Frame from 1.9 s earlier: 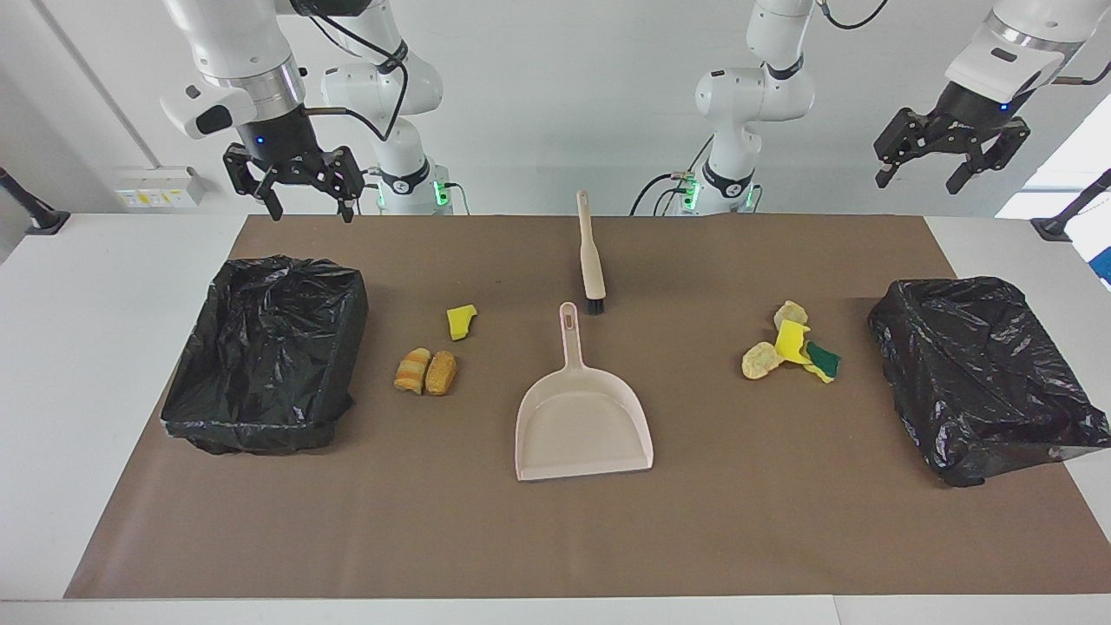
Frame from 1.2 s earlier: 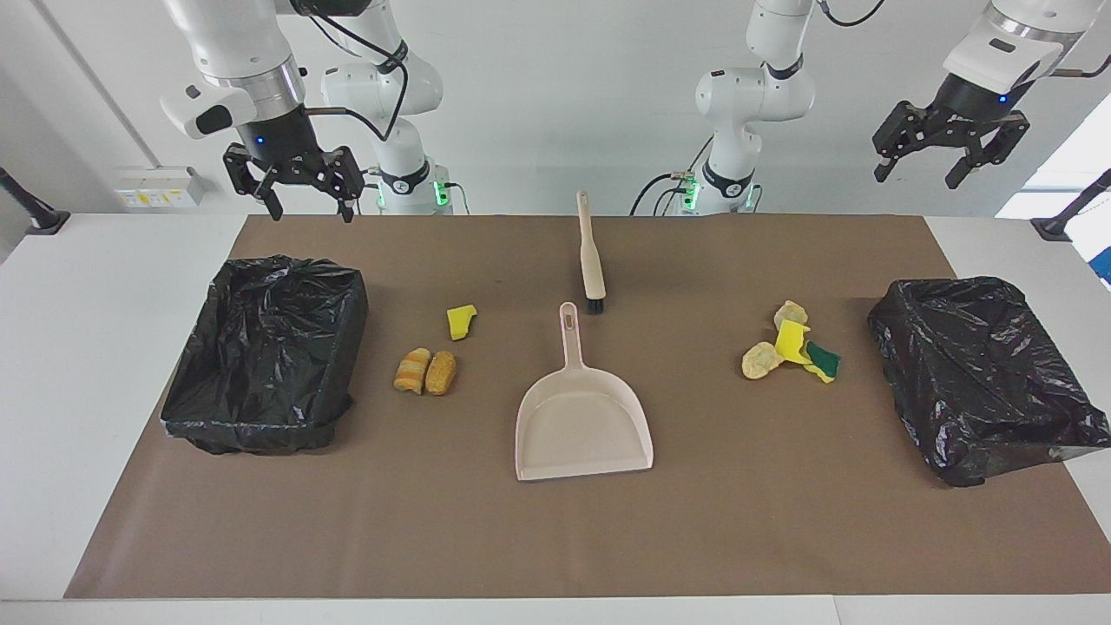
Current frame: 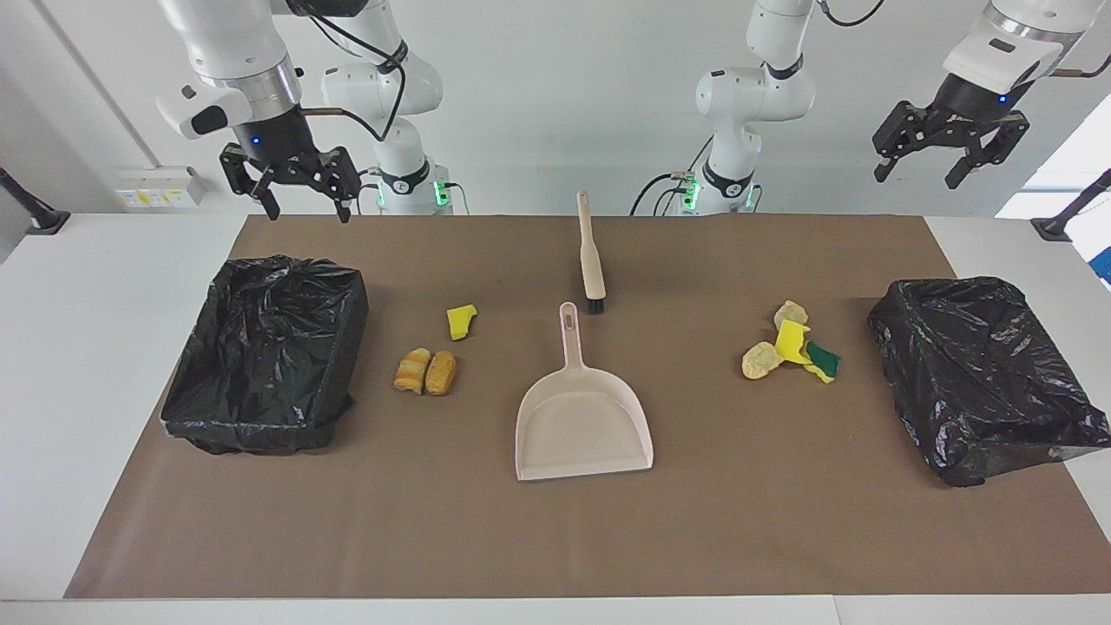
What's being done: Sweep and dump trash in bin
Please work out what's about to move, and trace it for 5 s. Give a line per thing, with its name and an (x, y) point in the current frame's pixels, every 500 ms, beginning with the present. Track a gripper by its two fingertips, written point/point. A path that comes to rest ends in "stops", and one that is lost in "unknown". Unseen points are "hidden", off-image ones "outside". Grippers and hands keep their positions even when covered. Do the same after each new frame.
beige dustpan: (581, 413) (581, 413) (581, 413) (581, 413) (581, 413) (581, 413) (581, 413) (581, 413) (570, 418) (545, 414) (543, 394)
beige hand brush: (590, 257) (590, 257) (590, 257) (590, 257) (590, 257) (590, 257) (590, 257) (591, 257) (598, 256) (680, 279) (798, 305)
robot's left gripper: (884, 178)/(950, 183) (884, 178)/(950, 183) (882, 177)/(948, 183) (814, 174)/(878, 183) (679, 202)/(729, 208) (615, 216)/(659, 222) (569, 220)/(609, 224) (572, 223)/(600, 224) (586, 217)/(598, 217) (642, 231)/(653, 229) (772, 258)/(785, 256)
robot's right gripper: (278, 216)/(343, 219) (261, 218)/(324, 223) (300, 241)/(363, 241) (431, 310)/(490, 308) (509, 356)/(562, 356) (541, 357)/(592, 355) (545, 352)/(592, 349) (558, 348)/(580, 345) (553, 351)/(569, 349) (499, 341)/(515, 335) (474, 347)/(486, 335)

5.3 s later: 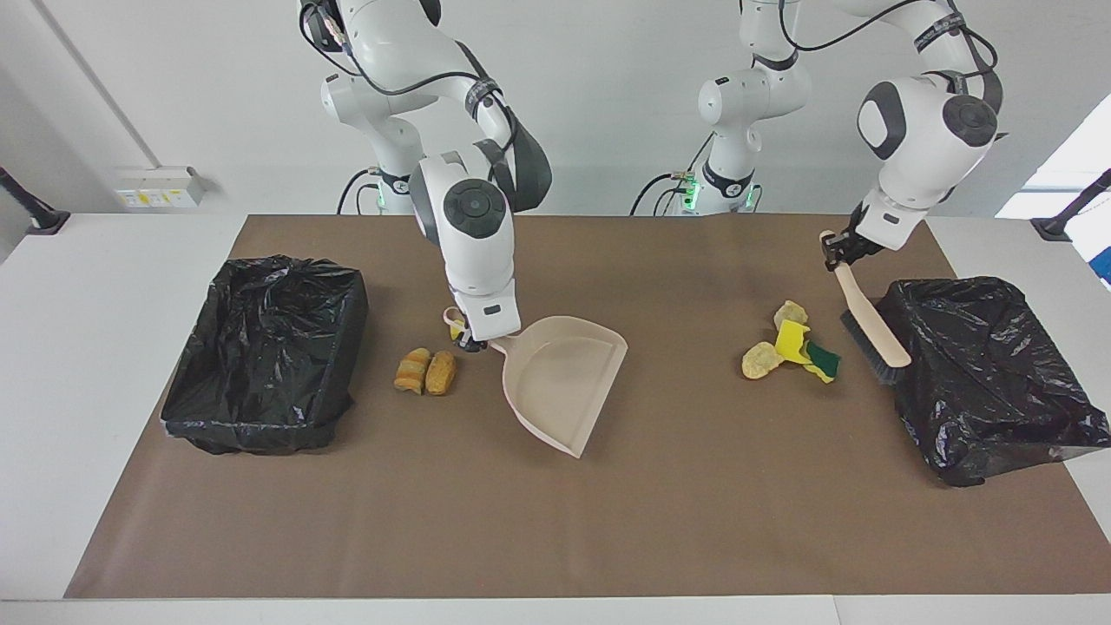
beige dustpan: (557, 377) (582, 351) (595, 344) (594, 347) (594, 347) (594, 347) (567, 352) (529, 359) (378, 353) (245, 341) (203, 337)
beige hand brush: (868, 314) (851, 315) (791, 320) (709, 315) (650, 303) (658, 307) (663, 290) (660, 264) (624, 246) (615, 244) (613, 245)
toy croissant: (760, 359) (760, 359) (720, 358) (661, 362) (629, 369) (624, 372) (591, 382) (547, 393) (379, 388) (239, 370) (213, 361)
toy croissant: (790, 318) (790, 318) (754, 319) (680, 315) (625, 314) (610, 317) (588, 321) (561, 326) (421, 319) (287, 310) (245, 308)
yellow-green sponge piece: (792, 342) (792, 342) (751, 340) (662, 327) (601, 324) (581, 332) (550, 338) (514, 342) (368, 332) (233, 322) (192, 320)
yellow-green sponge piece: (821, 361) (821, 361) (774, 363) (686, 354) (620, 348) (604, 350) (573, 354) (533, 359) (368, 353) (220, 347) (179, 349)
robot's left gripper: (830, 268)/(842, 265) (819, 274)/(831, 272) (768, 276)/(779, 274) (694, 267)/(706, 268) (642, 256)/(654, 257) (639, 258)/(651, 259) (667, 236)/(679, 236) (647, 218)/(659, 217) (607, 204)/(618, 204) stops
robot's right gripper: (481, 345)/(490, 331) (515, 335)/(519, 321) (527, 336)/(529, 322) (527, 339)/(529, 325) (526, 339)/(528, 325) (526, 339)/(528, 326) (524, 341)/(528, 328) (461, 335)/(469, 321) (303, 321)/(315, 306) (133, 305)/(148, 291) (104, 306)/(116, 291)

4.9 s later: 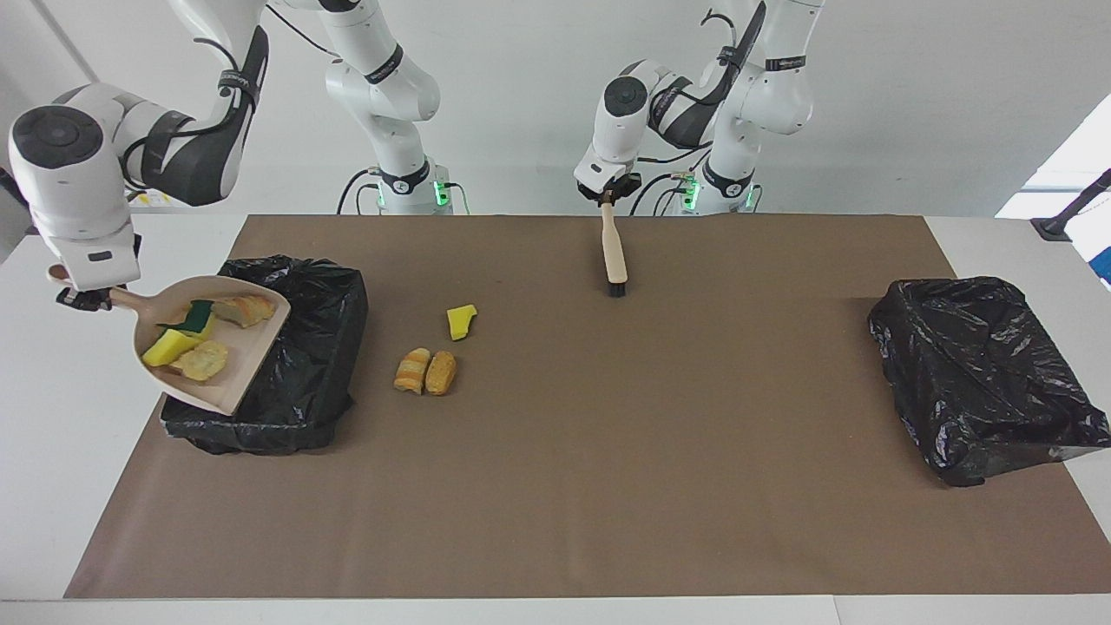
beige dustpan: (205, 339) (195, 331) (184, 327) (187, 330) (194, 325) (241, 315) (329, 327) (461, 358) (556, 394) (633, 414) (637, 418)
toy croissant: (201, 359) (258, 368) (285, 385) stops
toy croissant: (243, 309) (252, 305) (244, 302) (300, 329) (328, 325) (328, 325) hidden (328, 325) stops
yellow-green sponge piece: (189, 319) (201, 323) (197, 320) (264, 332) (307, 326) (307, 326) hidden (307, 326) stops
yellow-green sponge piece: (170, 345) (212, 361) (214, 355) (261, 372) (265, 376) (267, 375) (257, 378) stops
robot's left gripper: (598, 205)/(609, 204) (602, 223)/(629, 221) (675, 252)/(723, 252) (755, 235)/(813, 238) (821, 189)/(888, 193) (835, 194)/(902, 196) (834, 193)/(901, 196) (858, 188)/(924, 188) (869, 185)/(935, 184) stops
robot's right gripper: (103, 305)/(116, 290) (97, 302)/(108, 286) (82, 298)/(91, 282) (85, 299)/(93, 282) (88, 289)/(97, 271) (130, 259)/(142, 243) (228, 264)/(243, 251) (412, 288)/(430, 281) (535, 321)/(552, 319) (619, 345)/(636, 344) (618, 352)/(637, 351)

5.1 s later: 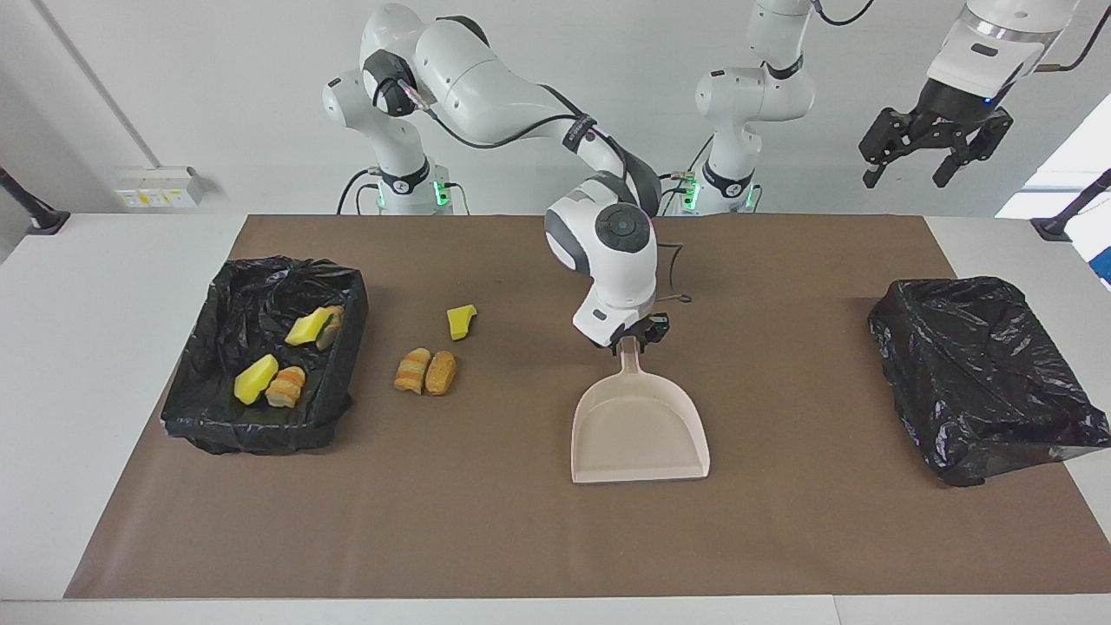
beige dustpan: (637, 418) (637, 418) (637, 418) (637, 418) (637, 418) (642, 417) (685, 391) (722, 359) (683, 346) (627, 327) (613, 316)
beige hand brush: hidden (613, 245) (613, 245) (613, 245) (613, 245) (613, 245) (598, 248) (551, 262) (439, 309) (395, 353) (445, 352)
toy croissant: (411, 370) (411, 370) (411, 370) (411, 370) (411, 370) (411, 370) (411, 370) (411, 370) (412, 370) (421, 367) (457, 354)
toy bread roll: (441, 371) (441, 371) (441, 371) (441, 371) (441, 371) (441, 371) (441, 371) (441, 371) (441, 371) (447, 370) (476, 363)
robot's left gripper: (873, 184)/(939, 182) (865, 195)/(930, 194) (748, 295)/(807, 300) (616, 354)/(666, 357) (605, 364)/(648, 367) (637, 371)/(654, 373) (702, 326)/(719, 333) (766, 307)/(781, 319) (726, 306)/(735, 319) (669, 299)/(674, 312) (659, 288)/(663, 301)
robot's right gripper: (616, 352)/(639, 350) (585, 297)/(636, 291) (592, 215)/(638, 210) (588, 207)/(628, 205) (592, 209)/(631, 207) (603, 213)/(619, 212) (605, 215)/(616, 215) (553, 211)/(565, 212) (416, 265)/(429, 265) (377, 313)/(390, 313) (446, 303)/(458, 301)

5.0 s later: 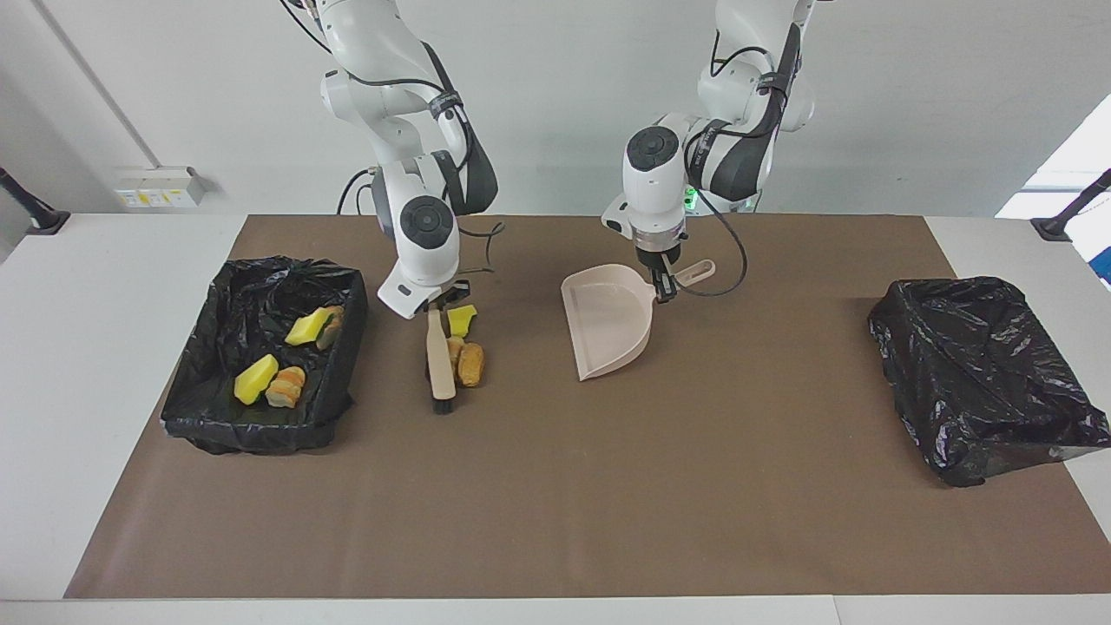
beige dustpan: (613, 316) (620, 313) (623, 316) (623, 316) (624, 316) (626, 317) (627, 318) (631, 320) (657, 325) (759, 318) (921, 300)
beige hand brush: (439, 354) (537, 317) (549, 301) (477, 302) (457, 299) (528, 285) (574, 278) (564, 269) (538, 259) (545, 260) (556, 258)
toy croissant: (451, 356) (555, 323) (595, 308) (595, 309) (596, 309) (597, 310) (599, 311) (608, 315) (640, 321) (738, 313) (895, 295)
toy bread roll: (470, 365) (573, 340) (611, 337) (611, 339) (611, 339) (612, 340) (613, 340) (618, 344) (648, 350) (752, 345) (921, 325)
yellow sponge piece: (460, 321) (474, 311) (474, 311) (474, 311) (474, 311) hidden hidden (595, 293) (620, 302) (716, 293) (867, 272)
robot's left gripper: (659, 288)/(663, 301) (664, 285)/(668, 297) (670, 291)/(674, 303) (670, 295)/(675, 307) (670, 295)/(675, 307) (670, 295)/(676, 306) (671, 295)/(676, 306) (675, 297)/(681, 308) (718, 304)/(725, 316) (861, 288)/(871, 301) (971, 278)/(984, 291)
robot's right gripper: (442, 304)/(454, 303) (528, 273)/(539, 269) (551, 257)/(562, 252) (450, 258)/(462, 257) (434, 263)/(446, 263) (528, 256)/(539, 254) (584, 235)/(595, 232) (547, 220)/(559, 218) (530, 219)/(542, 218) (554, 218)/(565, 218) (553, 221)/(564, 221)

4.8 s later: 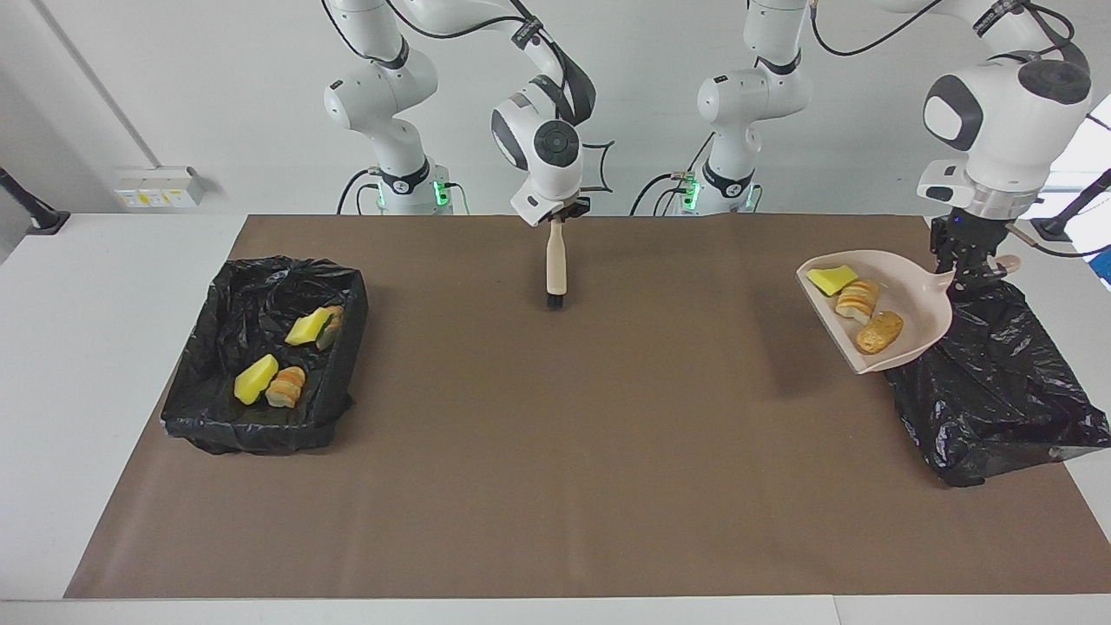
beige dustpan: (882, 306) (994, 289) (1076, 289) (1080, 305) (1077, 309) (1042, 313) (922, 344) (801, 375) (675, 410) (628, 424) (583, 435)
toy croissant: (856, 300) (970, 284) (1050, 280) (1043, 300) (960, 335) (943, 337) hidden (943, 337) stops
toy bread roll: (878, 332) (1002, 314) (1079, 315) (1069, 335) (979, 366) (953, 385) hidden (953, 385) stops
yellow sponge piece: (830, 278) (937, 262) (1019, 261) (1017, 277) (960, 311) (963, 318) hidden (963, 318) stops
robot's left gripper: (941, 281)/(953, 294) (1056, 261)/(1072, 274) outside outside outside (1109, 268)/outside (938, 300)/(956, 312) (768, 322)/(786, 329) (659, 352)/(677, 355) (608, 377)/(626, 379) (572, 380)/(590, 382)
robot's right gripper: (551, 218)/(562, 219) (556, 225)/(567, 225) (550, 228)/(564, 228) (543, 233)/(583, 232) (496, 280)/(542, 280) (406, 306)/(458, 309) (301, 241)/(358, 248) (244, 177)/(306, 183) stops

